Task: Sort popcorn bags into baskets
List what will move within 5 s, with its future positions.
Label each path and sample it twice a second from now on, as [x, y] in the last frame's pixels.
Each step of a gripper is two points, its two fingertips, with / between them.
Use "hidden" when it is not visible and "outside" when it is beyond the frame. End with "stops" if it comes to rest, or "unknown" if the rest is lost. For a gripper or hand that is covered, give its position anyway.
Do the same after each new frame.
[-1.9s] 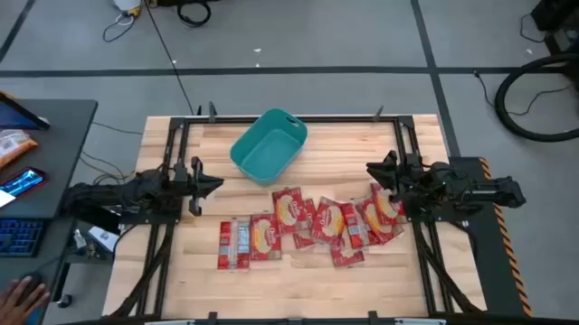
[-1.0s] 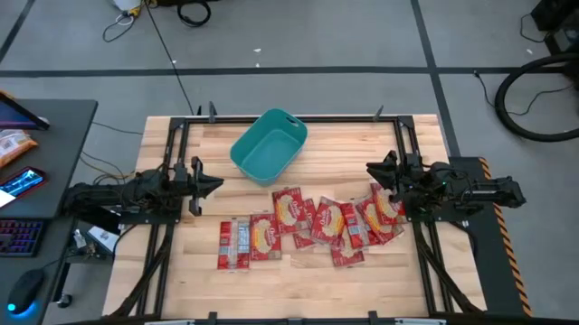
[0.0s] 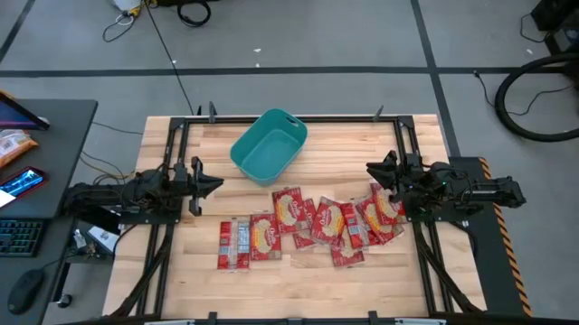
robot's left gripper: [224, 181]/[224, 182] [224, 181]/[224, 182] [224, 181]/[224, 182] [224, 181]/[224, 182] [223, 178]/[223, 180] [210, 165]/[210, 166] [228, 191]/[227, 193] [245, 206]/[244, 208] [252, 219]/[251, 224] [265, 220]/[264, 227] [285, 219]/[284, 233]

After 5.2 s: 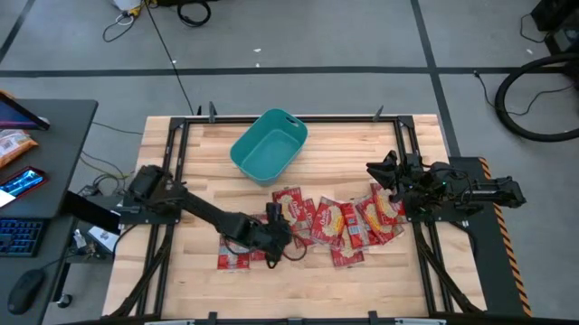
red popcorn bag: [289, 209] [289, 209] [288, 210] [287, 204] [285, 168] [281, 139] [270, 136] [267, 143] [267, 156] stops
robot's left gripper: [290, 222]/[290, 235] [288, 221]/[288, 233] [283, 228]/[283, 229] [283, 216]/[283, 216] [289, 169]/[289, 169] [277, 133]/[277, 133] [271, 127]/[270, 127] [266, 131]/[265, 131] [276, 138]/[274, 148] [287, 186]/[285, 195] [285, 215]/[280, 223]

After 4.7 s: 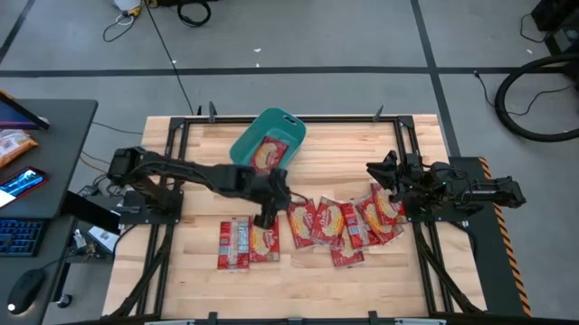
red popcorn bag: [328, 221] [328, 221] [328, 221] [328, 221] [323, 218] [313, 214] [304, 207] [296, 189] [288, 165] [281, 158] [274, 152]
robot's left gripper: [289, 200]/[286, 209] [288, 223]/[282, 229] [312, 230]/[307, 238] [316, 235]/[310, 242] [313, 240]/[312, 241] [309, 224]/[309, 224] [299, 201]/[299, 201] [296, 177]/[296, 177] [290, 147]/[290, 147] [283, 121]/[283, 121] [278, 112]/[278, 112]

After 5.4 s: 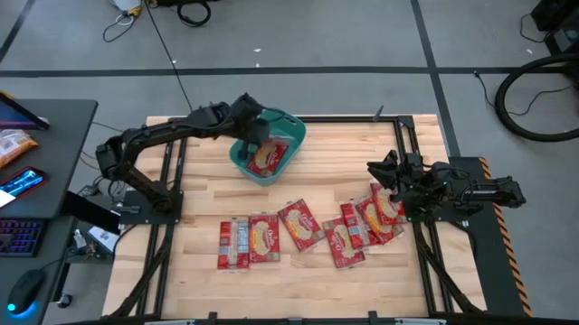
red popcorn bag: [301, 225] [301, 225] [301, 225] [301, 225] [301, 225] [301, 225] [301, 225] [303, 213] [305, 198] [298, 164] [280, 144]
robot's left gripper: [266, 136]/[266, 136] [254, 138]/[254, 147] [272, 186]/[270, 194] [274, 216]/[272, 225] [283, 227]/[280, 235] [293, 233]/[290, 239] [298, 229]/[292, 238] [292, 226]/[290, 229] [294, 216]/[294, 216] [297, 167]/[297, 167] [265, 141]/[266, 142]

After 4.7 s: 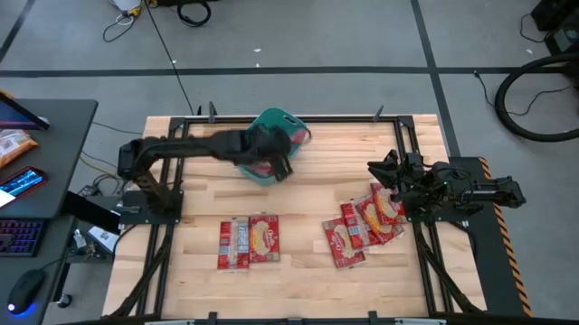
red popcorn bag: [289, 140] [275, 147] [273, 153] stops
robot's left gripper: [283, 151]/[283, 151] [267, 135]/[269, 137] [287, 150]/[290, 158] [293, 205]/[290, 213] [277, 232]/[273, 240] [263, 252]/[261, 261] [268, 265]/[269, 274] [269, 261]/[270, 269] [266, 259]/[266, 267] [264, 259]/[264, 263] [262, 256]/[262, 256]

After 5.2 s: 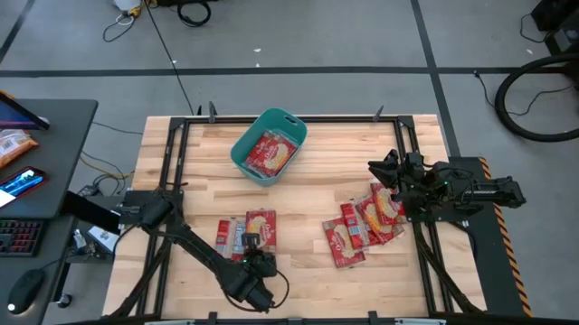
red popcorn bag: [261, 232] [262, 231] [265, 232] [274, 228] [290, 213] [294, 187] [288, 160] [281, 133] [276, 142] [271, 152] [271, 152]
robot's left gripper: [262, 253]/[262, 253] [262, 246]/[262, 246] [265, 234]/[265, 234] [273, 218]/[273, 218] [292, 200]/[292, 200] [299, 176]/[299, 176] [291, 140]/[291, 140] [280, 116]/[280, 116] [276, 122]/[276, 122] [265, 137]/[265, 139] [279, 156]/[275, 164]

